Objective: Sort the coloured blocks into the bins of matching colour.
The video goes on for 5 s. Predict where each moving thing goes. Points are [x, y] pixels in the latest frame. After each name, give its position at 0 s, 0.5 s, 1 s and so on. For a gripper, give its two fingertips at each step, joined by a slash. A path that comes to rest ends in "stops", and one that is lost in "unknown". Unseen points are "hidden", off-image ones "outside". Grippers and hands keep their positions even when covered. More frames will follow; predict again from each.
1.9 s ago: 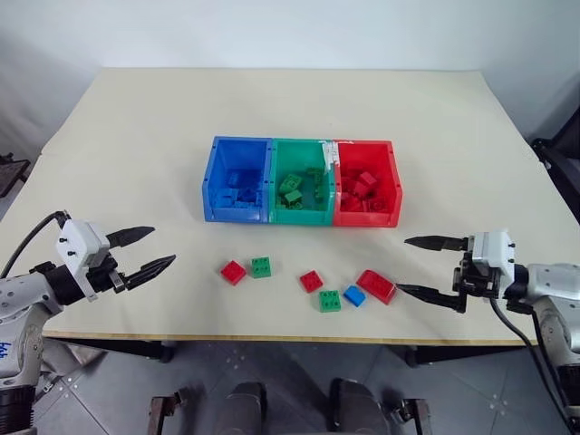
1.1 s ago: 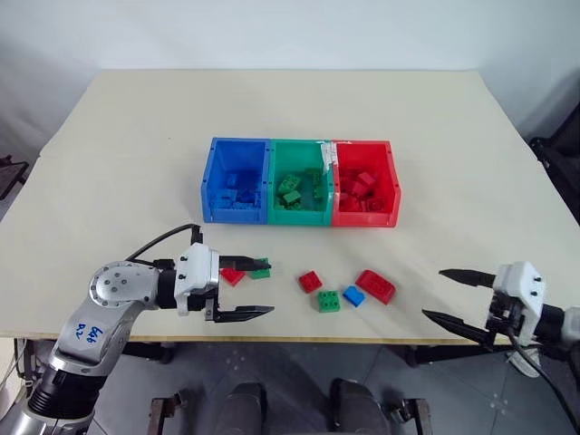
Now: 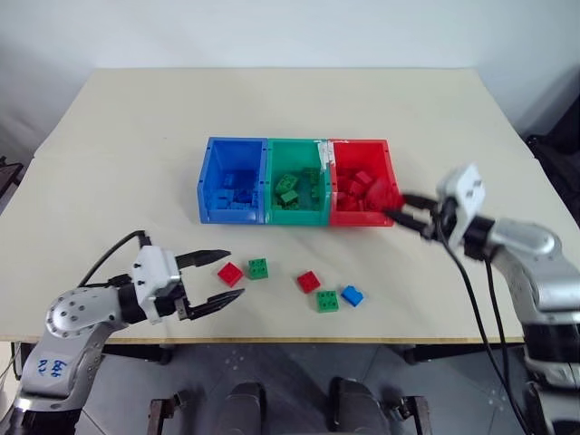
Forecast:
large red curved block: [382, 197] [360, 167] [355, 181] [355, 182] [355, 182] hidden hidden hidden hidden [355, 182] [354, 181]
blue block: [353, 295] [357, 298] [353, 295] [353, 293] [353, 281] [252, 185] [218, 178] [217, 181] [222, 180] [227, 180] [227, 180]
green studded block: [327, 301] [332, 304] [328, 301] [328, 301] [327, 301] [321, 301] [320, 302] [320, 301] [324, 302] [327, 303] [321, 266]
left gripper: [231, 253]/[245, 289] [212, 251]/[228, 285] [251, 258]/[262, 295] [239, 265]/[250, 302] [220, 265]/[235, 300] [182, 267]/[205, 296] [181, 264]/[206, 292] [202, 262]/[223, 296] [212, 265]/[232, 305] [223, 268]/[241, 314] [222, 262]/[241, 307]
right gripper: [399, 196]/[383, 211] [394, 152]/[366, 179] [418, 260]/[409, 300] [362, 274]/[359, 312] [353, 269]/[350, 291] [254, 175]/[244, 194] [248, 150]/[232, 185] [289, 193]/[276, 228] [305, 237]/[298, 267] [320, 282]/[320, 306] [333, 262]/[332, 289]

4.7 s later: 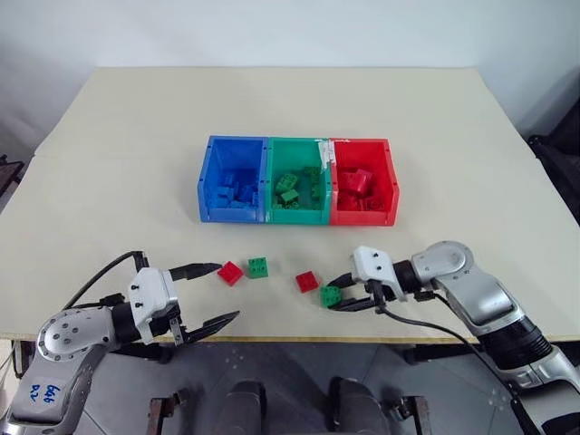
large red curved block: [355, 182] [353, 181] [350, 180] [342, 179] [346, 180] [349, 180] [344, 180] [345, 180] [352, 180] stops
blue block: [228, 179] [226, 180] [223, 180] [215, 182] [219, 181] [221, 180] [216, 181] [218, 181] [225, 180] stops
green studded block: [330, 295] [315, 246] [301, 197] [290, 187] [295, 187] [297, 187] [293, 187] [294, 187] [300, 187] stops
small red block: [306, 282] [305, 282] [303, 282] [297, 282] [300, 282] [316, 244] [341, 193] [352, 183] [353, 195] stops
left gripper: [223, 266]/[240, 311] [222, 259]/[241, 304] [221, 252]/[242, 297] [257, 258]/[268, 305] [228, 263]/[244, 308] [216, 258]/[235, 303] [219, 250]/[239, 294] [206, 251]/[225, 293] [185, 254]/[204, 294] [237, 251]/[250, 282] [257, 244]/[270, 266]
right gripper: [327, 285]/[328, 307] [337, 248]/[334, 278] [346, 210]/[340, 248] [379, 248]/[382, 290] [315, 262]/[322, 296] [315, 234]/[315, 257] [348, 169]/[333, 190] [362, 184]/[350, 215] [364, 252]/[367, 298] [366, 262]/[366, 308] [370, 263]/[365, 307]

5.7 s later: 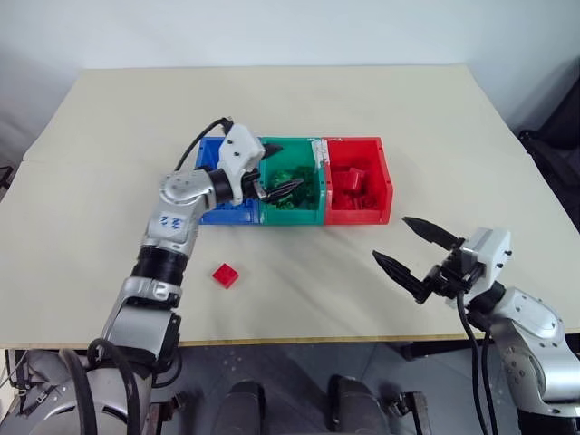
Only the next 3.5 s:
small red block: [225, 275] [227, 275] [226, 276] [224, 275] [283, 213] [343, 171] [346, 187] [347, 193]
left gripper: [284, 148]/[304, 179] [152, 226]/[182, 257] [172, 253]/[200, 283] [214, 262]/[235, 285] [279, 204]/[294, 223] [339, 160]/[355, 183] [328, 167]/[338, 203] [225, 210]/[244, 246]
right gripper: [402, 218]/[372, 251] [343, 235]/[337, 281] [334, 248]/[336, 296] [337, 255]/[340, 302] [381, 244]/[362, 282] [425, 237]/[386, 267] [421, 235]/[382, 268] [383, 222]/[362, 263]

